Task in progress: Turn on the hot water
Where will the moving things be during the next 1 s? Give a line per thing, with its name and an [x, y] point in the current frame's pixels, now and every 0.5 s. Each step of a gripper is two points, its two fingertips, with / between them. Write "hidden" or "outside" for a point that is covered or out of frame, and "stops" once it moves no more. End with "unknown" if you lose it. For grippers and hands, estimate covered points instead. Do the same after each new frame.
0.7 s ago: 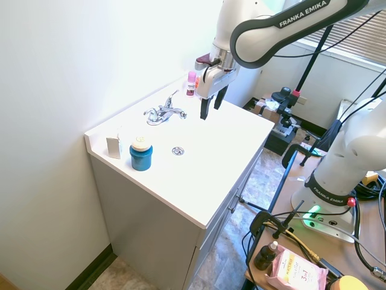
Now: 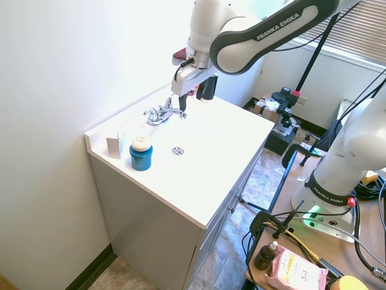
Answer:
robot gripper: [183, 111]/[198, 100] [148, 104]/[166, 92] [146, 111]/[162, 98]

